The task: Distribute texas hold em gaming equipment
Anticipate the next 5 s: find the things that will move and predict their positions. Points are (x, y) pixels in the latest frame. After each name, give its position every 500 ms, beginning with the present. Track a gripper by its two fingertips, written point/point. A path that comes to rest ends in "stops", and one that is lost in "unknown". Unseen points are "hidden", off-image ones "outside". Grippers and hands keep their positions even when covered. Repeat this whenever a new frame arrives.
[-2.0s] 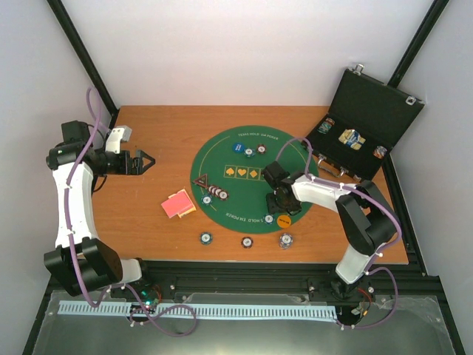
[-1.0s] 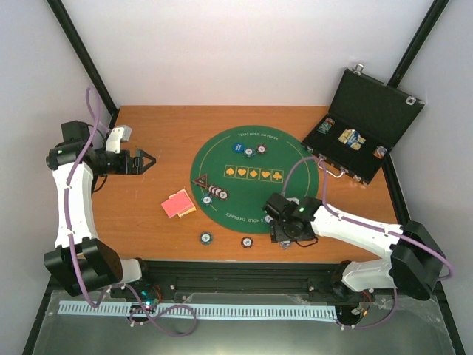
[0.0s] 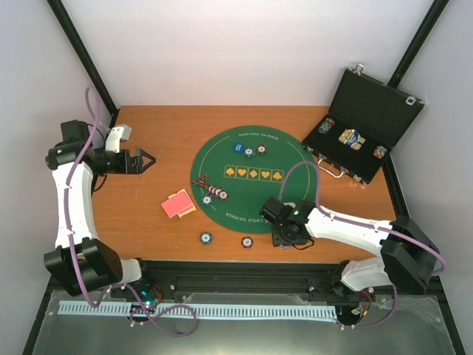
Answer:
robot's right gripper: (277, 239)/(293, 237) (281, 238)/(293, 237) (263, 213)/(275, 211) (221, 183)/(232, 180) (217, 175)/(226, 172) (215, 179)/(226, 176) (216, 173)/(233, 169) (253, 209)/(276, 203) (274, 235)/(298, 233) (274, 241)/(296, 238) (276, 242)/(295, 240)

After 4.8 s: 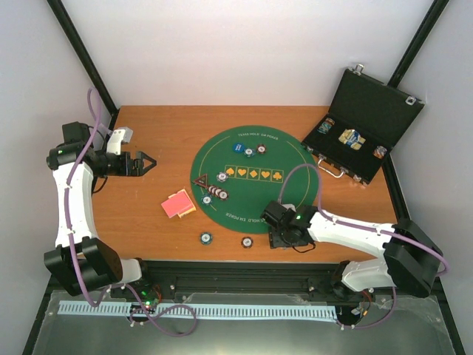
robot's right gripper: (274, 240)/(294, 238) (277, 242)/(294, 240) (280, 242)/(293, 240) (279, 237)/(291, 236) (271, 195)/(283, 194) (266, 156)/(276, 156) (268, 152)/(278, 153) (267, 151)/(277, 152) (266, 151)/(280, 152) (276, 158)/(295, 159) (278, 226)/(302, 226)

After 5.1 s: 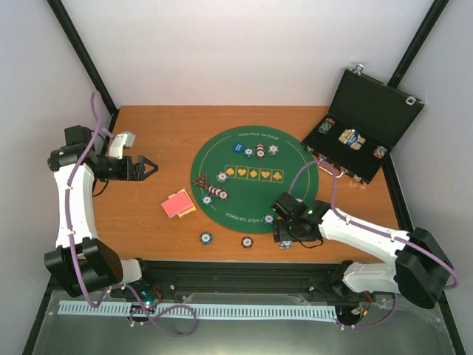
purple poker chips: (285, 242) hidden hidden hidden hidden (295, 200) (292, 198) (292, 197) hidden hidden hidden
robot's left gripper: (136, 168)/(157, 168) (136, 168)/(157, 168) (136, 168)/(157, 168) (136, 168)/(157, 168) (137, 169)/(157, 169) (143, 181)/(161, 185) (142, 189)/(158, 200) (151, 197)/(165, 215) (161, 191)/(172, 212) (162, 195)/(172, 216) (163, 198)/(174, 219)
robot's right gripper: (277, 234)/(301, 233) (273, 241)/(294, 240) (277, 241)/(290, 241) (279, 237)/(291, 236) (286, 203)/(298, 204) (289, 199)/(300, 199) (286, 197)/(297, 198) (281, 184)/(308, 186) (257, 197)/(286, 198) (250, 202)/(278, 203) (249, 203)/(277, 204)

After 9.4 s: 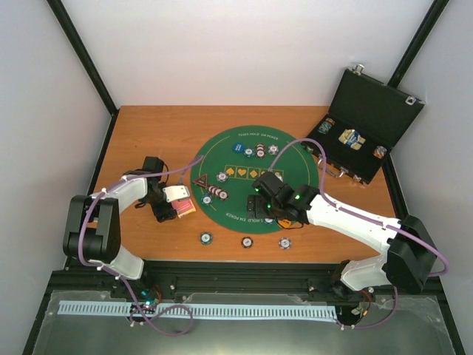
red-backed card deck: (177, 204) (177, 203) (177, 203) (177, 202) (177, 202) (176, 201) (175, 198) (179, 200) (183, 203) (187, 206) (186, 206)
robot's left gripper: (167, 199)/(174, 218) (167, 199)/(174, 217) (168, 200)/(173, 215) (168, 200)/(173, 215) (168, 200)/(173, 215) (168, 198)/(173, 213) (169, 193)/(173, 210) (174, 196)/(178, 214) (178, 197)/(181, 216) stops
robot's right gripper: (248, 207)/(274, 208) (249, 209)/(275, 210) (249, 209)/(275, 210) (250, 210)/(276, 211) (250, 210)/(275, 211) (247, 209)/(271, 210) (231, 208)/(253, 210) (205, 203)/(219, 208) (200, 201)/(210, 206) (193, 201)/(202, 206) (183, 203)/(189, 206)

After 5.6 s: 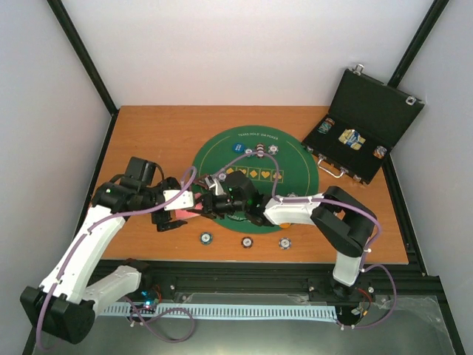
robot's left gripper: (184, 192)/(186, 223) (187, 194)/(189, 222) (186, 197)/(188, 225) (187, 201)/(189, 222) (186, 202)/(188, 223) (185, 203)/(186, 224) stops
robot's right gripper: (187, 209)/(188, 210) (183, 212)/(184, 213) (182, 212)/(184, 213) (185, 212)/(186, 213) (185, 213)/(187, 213) (186, 212)/(192, 214) (182, 212)/(191, 215) (185, 215)/(192, 217) (193, 214)/(200, 216) (183, 217)/(191, 218) (187, 217)/(194, 218)

